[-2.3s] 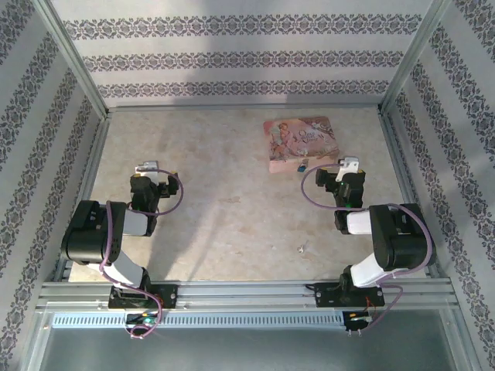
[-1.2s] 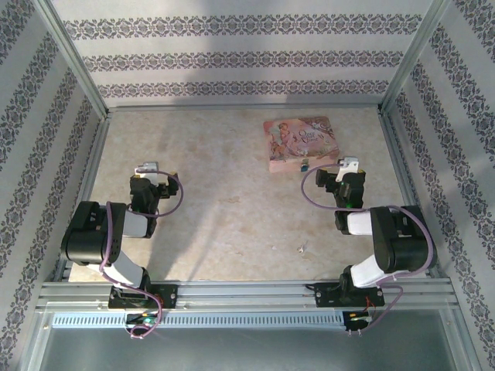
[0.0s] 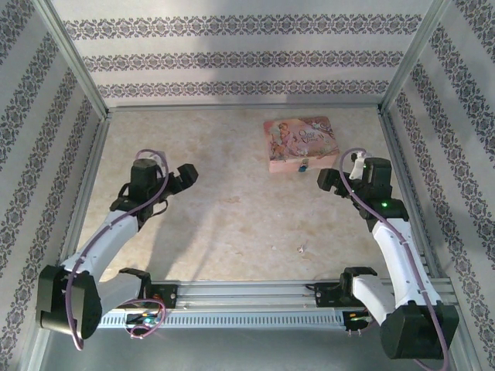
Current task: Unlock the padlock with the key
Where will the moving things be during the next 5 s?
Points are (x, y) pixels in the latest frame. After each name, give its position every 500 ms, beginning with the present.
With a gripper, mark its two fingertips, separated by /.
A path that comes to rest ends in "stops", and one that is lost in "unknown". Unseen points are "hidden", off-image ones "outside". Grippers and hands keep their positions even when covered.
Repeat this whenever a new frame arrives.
pink illustrated box: (301, 144) (301, 144) (301, 144) (301, 144) (301, 144) (302, 145) (295, 151) (283, 159) (271, 167) (264, 172) (264, 172)
small blue padlock: (302, 168) (302, 168) (302, 168) (302, 168) (305, 167) (301, 168) (293, 174) (279, 182) (265, 190) (257, 196) (257, 197)
robot's left gripper: (173, 181)/(194, 171) (212, 163)/(233, 157) (241, 156)/(263, 150) (253, 152)/(274, 146) (262, 148)/(283, 142) (265, 151)/(286, 146) (260, 152)/(281, 148) (247, 159)/(269, 156) (233, 168)/(256, 164) (228, 168)/(251, 163) (218, 160)/(241, 154)
robot's right gripper: (323, 174)/(349, 181) (333, 170)/(357, 180) (336, 148)/(356, 161) (332, 138)/(349, 152) (322, 129)/(340, 140) (317, 133)/(334, 144) (310, 146)/(327, 156) (295, 160)/(314, 168) (279, 177)/(299, 182) (273, 181)/(295, 185) (288, 176)/(312, 179)

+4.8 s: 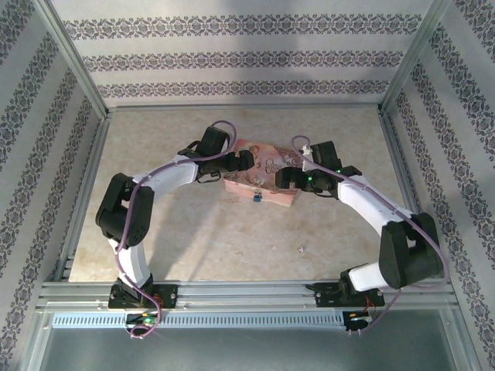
robot's left gripper: (227, 168)/(250, 163) (204, 164)/(227, 159) (186, 186)/(209, 180) (184, 185)/(207, 178) (184, 184)/(207, 178) (184, 184)/(207, 177) (184, 184)/(207, 177) (184, 184)/(207, 177) (181, 183)/(205, 176) (187, 185)/(209, 176) (210, 191)/(215, 170)
robot's right gripper: (278, 180)/(300, 183) (301, 188)/(324, 192) (300, 226)/(316, 229) (295, 248)/(307, 248) (293, 248)/(301, 247) (294, 250)/(301, 249) (295, 251)/(301, 250) (297, 250)/(299, 249) (298, 240)/(298, 240) (285, 212)/(285, 211) (259, 185)/(259, 185)

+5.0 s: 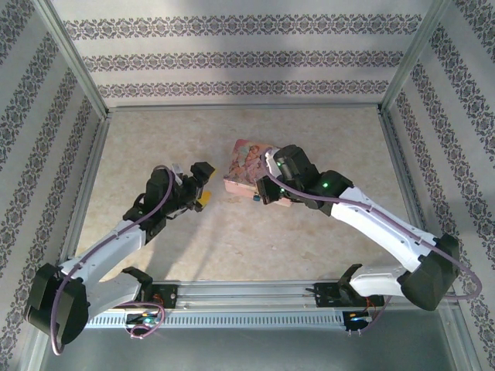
small silver key: hidden hidden hidden hidden hidden hidden hidden (220, 152) (219, 153) (221, 155) (230, 162)
robot's left gripper: (210, 191)/(216, 170) (216, 187)/(209, 168) (218, 183)/(211, 167) (217, 177)/(213, 169) (213, 171)/(213, 171) (211, 153)/(211, 153) (214, 138)/(214, 138) (221, 139)/(221, 139) (222, 140)/(222, 140) (221, 139)/(221, 139) (198, 139)/(208, 136)
robot's right gripper: (259, 185)/(259, 185) (236, 180)/(236, 180) (216, 175)/(216, 175) (213, 177)/(214, 177) (215, 177)/(215, 177) (229, 174)/(237, 172) (235, 163)/(241, 162) (222, 162)/(225, 162) (220, 160)/(222, 160) (220, 159)/(220, 159) (237, 168)/(237, 168)

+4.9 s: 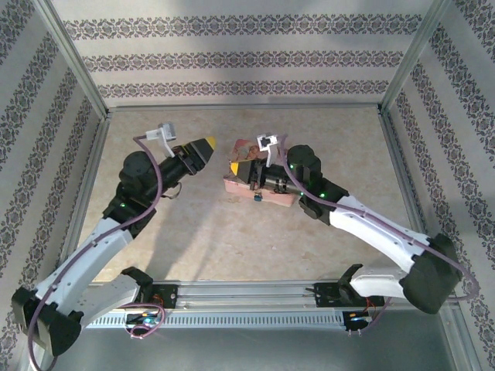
small silver key: (230, 162) hidden (238, 168) (235, 170) (232, 171) (231, 171) (232, 174) (234, 177) (236, 181) (240, 184) (241, 184)
robot's left gripper: (205, 141)/(213, 139) (203, 157)/(212, 150) (217, 169)/(221, 160) (225, 167)/(227, 159) (229, 166)/(230, 160) (229, 164)/(229, 163) (227, 160)/(227, 160) (226, 157)/(226, 157) (240, 171)/(240, 171) (244, 175)/(244, 175) (246, 173)/(246, 173)
robot's right gripper: (232, 166)/(232, 166) (251, 165)/(252, 165) (243, 169)/(243, 169) (238, 173)/(238, 172) (235, 172)/(236, 172) (234, 173)/(234, 173) (236, 180)/(242, 164) (262, 177)/(276, 162) (258, 191)/(262, 181) (247, 195)/(250, 187) (243, 193)/(244, 187)

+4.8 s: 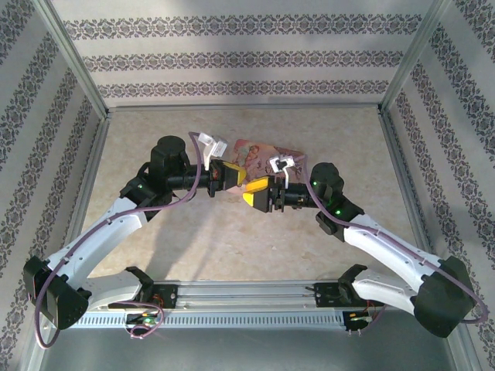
small silver key: (241, 184) (241, 184) (241, 184) (241, 183) (245, 181) (264, 177) (270, 175) (270, 174) (267, 176) stops
robot's left gripper: (245, 174)/(245, 174) (246, 173)/(246, 173) (246, 173)/(246, 173) (246, 172)/(246, 173) (235, 162)/(245, 174) (204, 164)/(226, 172) (219, 191)/(240, 193) (234, 193)/(252, 192) (236, 183)/(254, 181) (233, 188)/(249, 186) (236, 199)/(249, 201)
robot's right gripper: (243, 195)/(246, 188) (240, 192)/(242, 187) (239, 189)/(240, 186) (239, 187)/(239, 186) (243, 184)/(243, 184) (268, 181)/(268, 181) (274, 181)/(274, 181) (273, 178)/(273, 178) (271, 181)/(271, 181) (267, 182)/(267, 182) (267, 182)/(267, 182)

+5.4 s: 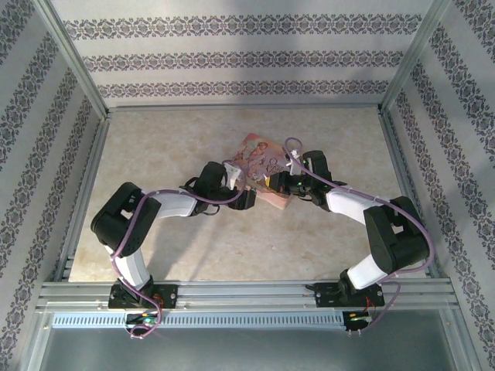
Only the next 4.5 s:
small silver key: (265, 177) (265, 177) (265, 177) (265, 177) (267, 177) (270, 188) (271, 206) hidden hidden hidden
robot's left gripper: (243, 195)/(255, 199) (248, 192)/(259, 197) (253, 194)/(263, 198) (255, 195)/(262, 197) (255, 194)/(260, 195) (255, 198)/(259, 197) stops
robot's right gripper: (267, 182)/(267, 182) (267, 182)/(267, 182) (267, 182)/(267, 182) (267, 182)/(267, 182) (268, 182)/(268, 182) (274, 187)/(274, 187) (273, 217)/(273, 217) (273, 215)/(273, 215) (272, 210)/(272, 210) (270, 208)/(270, 208)

